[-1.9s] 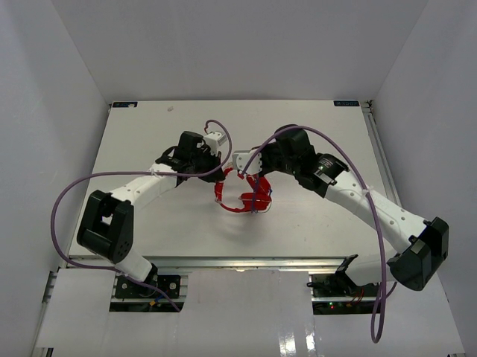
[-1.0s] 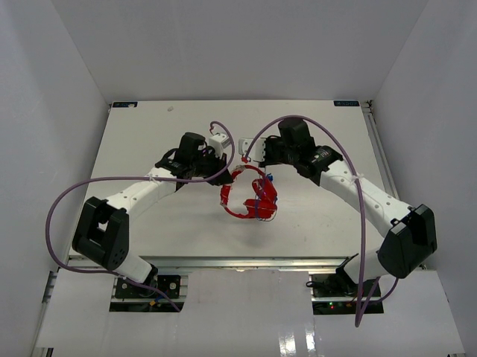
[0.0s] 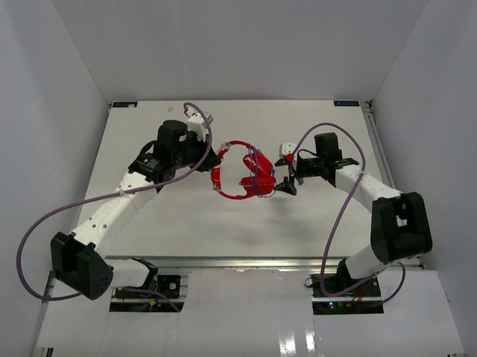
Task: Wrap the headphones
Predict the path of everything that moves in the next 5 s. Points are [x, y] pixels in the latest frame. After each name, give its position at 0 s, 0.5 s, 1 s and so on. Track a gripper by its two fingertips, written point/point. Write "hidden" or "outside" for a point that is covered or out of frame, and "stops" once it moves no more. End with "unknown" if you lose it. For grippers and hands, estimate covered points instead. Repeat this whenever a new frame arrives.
red headphones with blue cable: [245, 171] [246, 169] [247, 165] [248, 161] [248, 160] stops
robot's left gripper: [219, 160]/[219, 160] [219, 162]/[219, 162] [220, 161]/[220, 161] [221, 154]/[221, 154] [222, 154]/[222, 154] stops
robot's right gripper: [272, 187]/[274, 164] [259, 178]/[262, 158] [246, 176]/[249, 160] [244, 177]/[247, 164] [243, 180]/[243, 165] [243, 179]/[242, 171] stops

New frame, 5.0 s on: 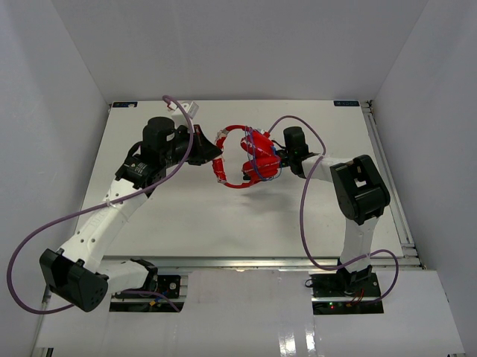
red headphones with blue cable: [247, 157] [247, 155] [244, 151] [235, 145] [234, 149] [237, 164] [241, 176] [241, 178] stops
robot's left gripper: [220, 150]/[220, 150] [220, 150]/[220, 150] [215, 148]/[215, 148] [209, 149]/[209, 149] [208, 157]/[208, 157] [212, 172]/[212, 172] [217, 181]/[217, 181] [218, 182]/[218, 182] [218, 182]/[218, 182] [218, 183]/[218, 183] [210, 180]/[223, 178]
robot's right gripper: [243, 177]/[243, 172] [243, 177]/[243, 176] [248, 179]/[248, 178] [256, 179]/[257, 178] [252, 190]/[253, 189] [245, 190]/[246, 189] [242, 195]/[243, 195] [241, 196]/[242, 195] [237, 194]/[239, 192] [237, 191]/[238, 187] [255, 177]/[255, 170]

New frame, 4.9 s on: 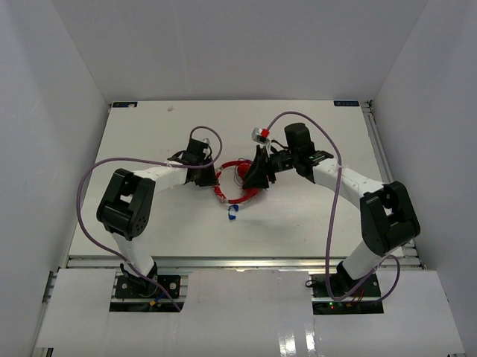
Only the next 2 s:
robot's left gripper: [214, 183]/[218, 183] [203, 171]/[224, 169] [190, 181]/[210, 190] [192, 182]/[211, 195] [192, 183]/[211, 196]
robot's right gripper: [242, 186]/[242, 179] [281, 172]/[288, 158] [315, 176]/[337, 164] [327, 184]/[353, 180] [329, 186]/[354, 182]

